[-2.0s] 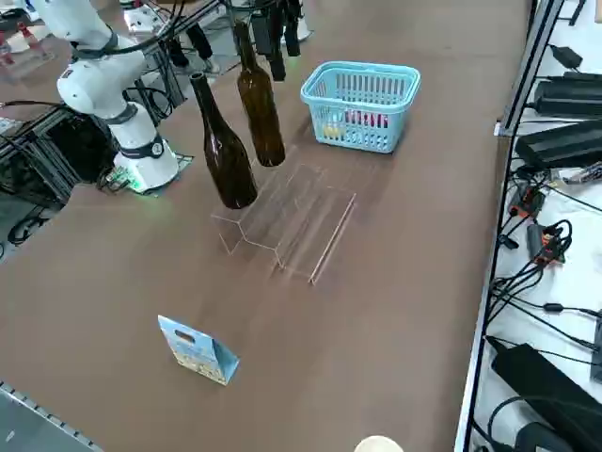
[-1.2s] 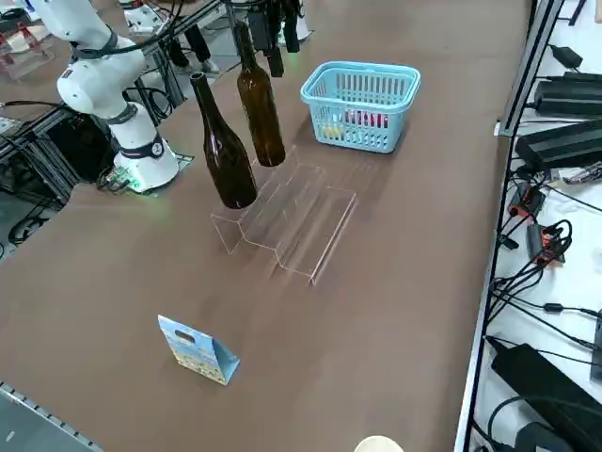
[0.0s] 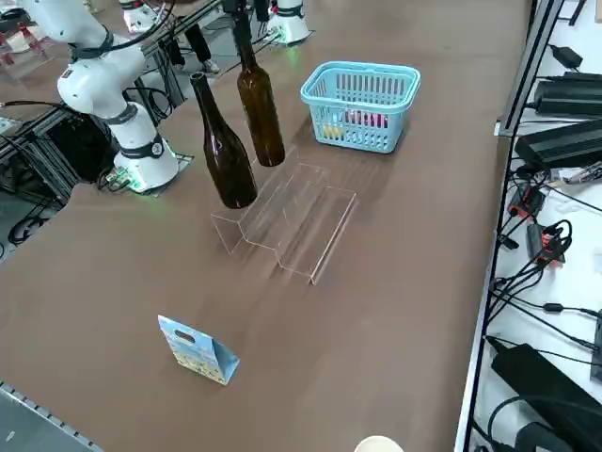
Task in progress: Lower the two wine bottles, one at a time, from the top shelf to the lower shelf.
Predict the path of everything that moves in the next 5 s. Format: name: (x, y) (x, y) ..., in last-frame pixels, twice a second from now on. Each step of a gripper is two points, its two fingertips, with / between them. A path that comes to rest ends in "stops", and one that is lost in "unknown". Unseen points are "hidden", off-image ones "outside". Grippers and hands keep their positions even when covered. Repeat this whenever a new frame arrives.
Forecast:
amber straight-sided wine bottle: (259, 101) (259, 101) (259, 101) (259, 101) (259, 101) (264, 103) (287, 106) (309, 109) (325, 130) (335, 146) (331, 149)
gripper: (245, 41)/(263, 22) (235, 48)/(252, 31) (236, 52)/(249, 38) (239, 50)/(249, 40) (240, 49)/(247, 42) (240, 49)/(247, 42) (260, 41)/(265, 34) (294, 52)/(296, 45) (321, 82)/(321, 75) (326, 93)/(327, 85) (324, 100)/(324, 91)

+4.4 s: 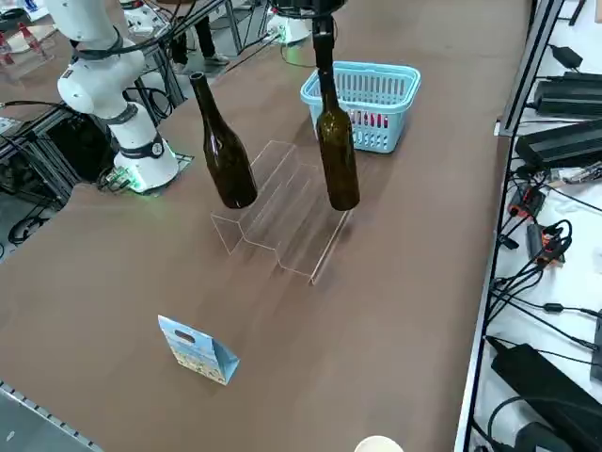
amber straight-sided wine bottle: (336, 145) (332, 148) (328, 152) (326, 154) stops
gripper: (326, 92)/(326, 84) (325, 97)/(326, 89) (321, 106)/(322, 97) (318, 111)/(319, 102) (317, 114)/(318, 105) (316, 115)/(318, 103) (319, 106)/(323, 85) (300, 63)/(305, 44) (256, 60)/(267, 39) (229, 70)/(243, 47) (213, 77)/(228, 53)

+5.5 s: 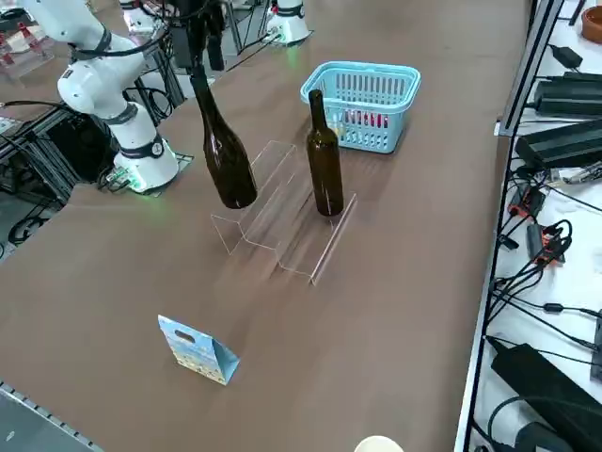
dark slope-shouldered wine bottle: (225, 151) (225, 151) (225, 151) (225, 150) (226, 150) (226, 149) (227, 149) (248, 156) (272, 171) (296, 185) (307, 189)
gripper: (202, 94)/(219, 70) (198, 104)/(214, 80) (198, 106)/(212, 85) (200, 105)/(211, 89) (201, 104)/(208, 93) (199, 105)/(206, 94) (202, 104)/(208, 93) (225, 103)/(228, 93) (259, 118)/(257, 108) (284, 136)/(280, 127) (299, 142)/(292, 132)

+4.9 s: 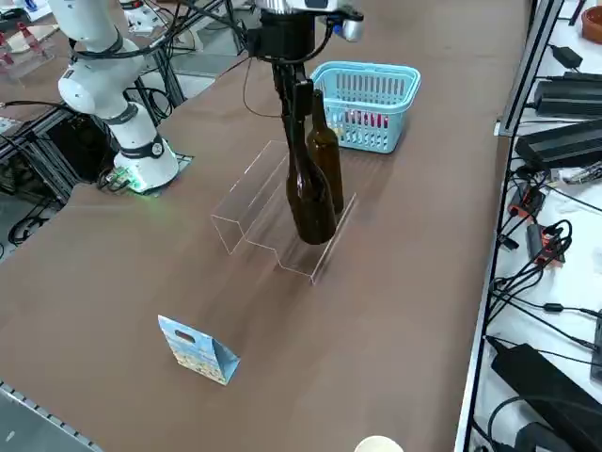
dark slope-shouldered wine bottle: (308, 187) (307, 194) (306, 202) stops
gripper: (297, 140)/(291, 130) (301, 152)/(295, 141) (299, 163)/(293, 152) (299, 167)/(294, 155) (298, 172)/(293, 160) (298, 173)/(292, 161) (302, 173)/(291, 148) (306, 138)/(292, 114) (304, 65)/(295, 48) (281, 25)/(289, 6) (264, 34)/(281, 13)

